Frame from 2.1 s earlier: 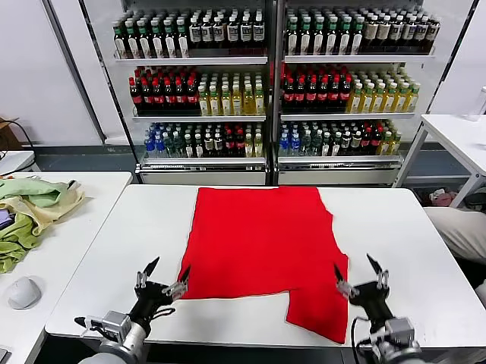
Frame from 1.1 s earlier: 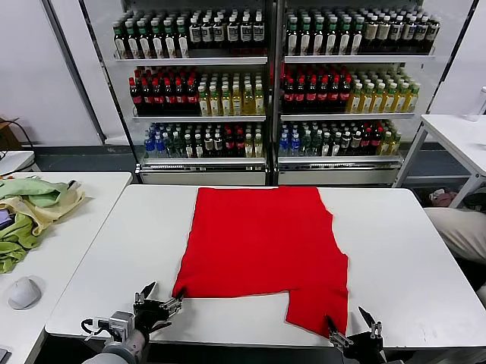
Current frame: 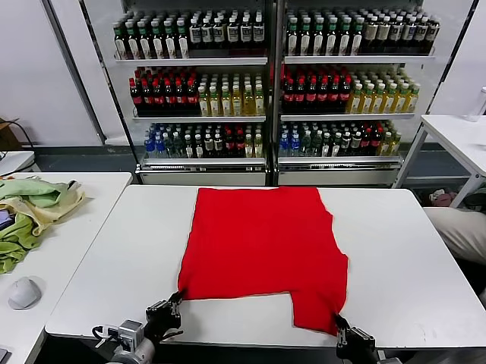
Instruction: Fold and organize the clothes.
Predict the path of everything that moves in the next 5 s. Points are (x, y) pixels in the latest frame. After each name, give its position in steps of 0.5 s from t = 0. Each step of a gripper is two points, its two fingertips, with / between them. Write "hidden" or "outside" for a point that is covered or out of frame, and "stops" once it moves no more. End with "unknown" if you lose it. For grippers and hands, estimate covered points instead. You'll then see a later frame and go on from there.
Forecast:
red t-shirt: (266, 252) (262, 256) (258, 259) (257, 254) (257, 246) (257, 245) (257, 245) (257, 245) (257, 246) (257, 248) (256, 254)
robot's left gripper: (181, 295)/(183, 295) (171, 301)/(173, 302) (161, 309)/(163, 309) (170, 276)/(172, 276) (176, 259)/(178, 259) (179, 254)/(181, 255) (162, 251)/(178, 253) (162, 268)/(190, 273) (165, 276)/(186, 279) (175, 279)/(179, 279) (169, 287)/(171, 287)
robot's right gripper: (336, 317)/(334, 317) (341, 318)/(338, 319) (339, 306)/(336, 307) (337, 272)/(334, 273) (333, 257)/(331, 257) (328, 257)/(323, 258) (344, 257)/(320, 261) (349, 272)/(319, 277) (339, 282)/(321, 284) (332, 285)/(329, 285) (339, 295)/(336, 295)

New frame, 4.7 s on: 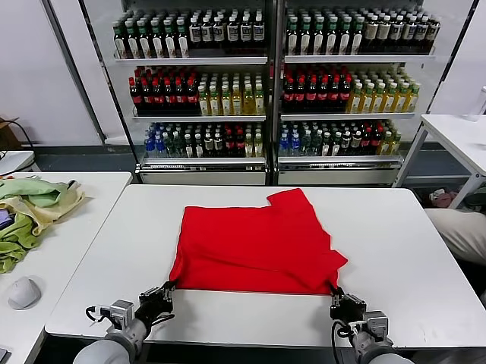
red t-shirt: (257, 248) (255, 258) (254, 269) (252, 279) (252, 279) (252, 279) (252, 279) (252, 279) (250, 278) (248, 277) (247, 281)
robot's left gripper: (174, 280)/(176, 281) (165, 297)/(167, 298) (159, 314)/(164, 316) (148, 291)/(172, 297) (154, 250)/(182, 255) (157, 228)/(182, 232) (164, 226)/(187, 230) (162, 226)/(184, 231) (171, 229)/(180, 231) (173, 227)/(174, 228) (170, 239)/(172, 239)
robot's right gripper: (334, 286)/(331, 286) (339, 305)/(336, 306) (346, 315)/(334, 318) (358, 282)/(327, 288) (336, 234)/(307, 238) (317, 207)/(291, 209) (308, 209)/(284, 210) (304, 209)/(283, 209) (296, 212)/(290, 212) (299, 207)/(297, 207) (310, 219)/(308, 219)

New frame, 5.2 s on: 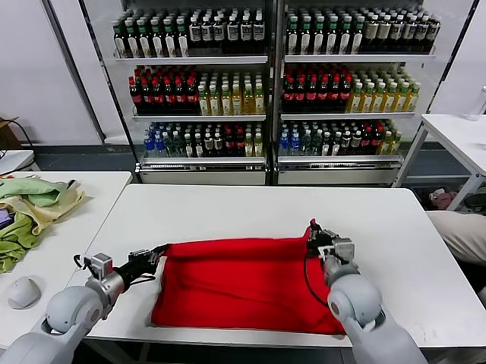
red t-shirt: (246, 284) (245, 292) (245, 294) (245, 294) (245, 294) (245, 294) (246, 294) (247, 294) (238, 294) (192, 287) (184, 285)
robot's left gripper: (167, 246)/(168, 247) (163, 260)/(164, 260) (164, 270)/(165, 271) (158, 273)/(165, 277) (145, 259)/(171, 265) (151, 275)/(181, 274) (156, 285)/(182, 281) (167, 285)/(176, 283) (169, 286)/(171, 285) (104, 264)/(106, 264) (124, 255)/(126, 255)
robot's right gripper: (314, 227)/(312, 227) (321, 246)/(318, 247) (322, 268)/(320, 269) (332, 274)/(317, 276) (348, 266)/(314, 271) (348, 265)/(314, 269) (348, 266)/(314, 270) (349, 268)/(315, 272) (350, 266)/(316, 271) (352, 262)/(318, 266) (352, 261)/(317, 265)

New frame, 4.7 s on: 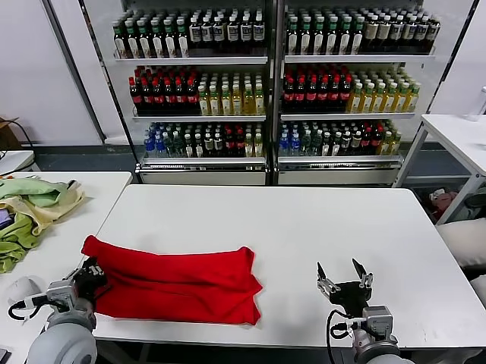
red t-shirt: (173, 284) (191, 285) (206, 285) (210, 286) (211, 287) (211, 287) (211, 287) (211, 287) (211, 287) (210, 287) (196, 284)
robot's left gripper: (91, 259)/(94, 258) (146, 253)/(148, 253) (185, 256)/(187, 255) (214, 256)/(216, 256) (232, 259)/(247, 258) (179, 257)/(209, 255) (154, 268)/(182, 264) (157, 277)/(181, 271) (167, 281)/(184, 276) (174, 282)/(177, 281) (164, 272)/(166, 271)

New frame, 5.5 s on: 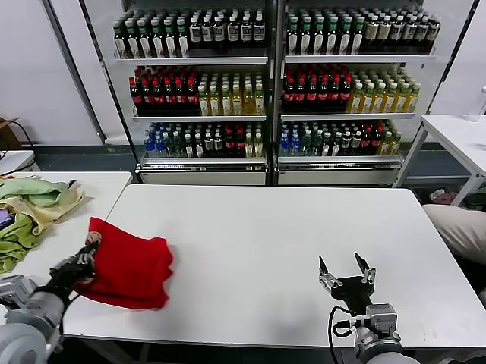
red t-shirt: (124, 267) (84, 253) (137, 271) (173, 263) (185, 265) (198, 267) (205, 268) (205, 268) (224, 264) (256, 253) (271, 249)
robot's left gripper: (96, 246)/(98, 245) (64, 226)/(67, 226) (150, 252)/(153, 253) (190, 244)/(192, 245) (203, 228)/(217, 230) (162, 205)/(196, 207) (130, 192)/(167, 198) (132, 190)/(170, 199) (132, 191)/(170, 200) (138, 190)/(175, 201) (143, 181)/(180, 193)
robot's right gripper: (355, 256)/(320, 259) (356, 256)/(321, 259) (352, 257)/(318, 260) (351, 256)/(316, 260) (351, 255)/(317, 259) (335, 252)/(302, 256) (273, 269)/(244, 273) (248, 281)/(229, 283) (248, 277)/(245, 277) (294, 245)/(291, 245) (320, 230)/(307, 237)

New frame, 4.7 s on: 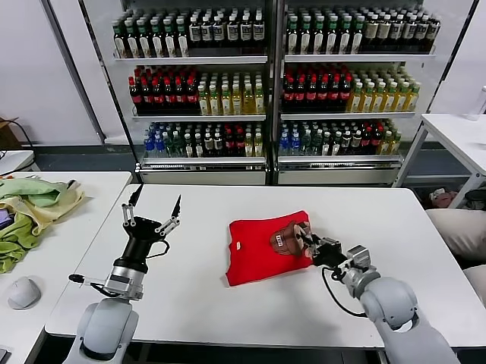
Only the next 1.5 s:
robot's left gripper: (140, 187)/(177, 198) (147, 177)/(182, 190) (150, 179)/(184, 189) (145, 183)/(179, 191)
robot's right gripper: (304, 236)/(300, 238) (336, 223)/(317, 233) (366, 205)/(337, 215) (381, 203)/(350, 210)

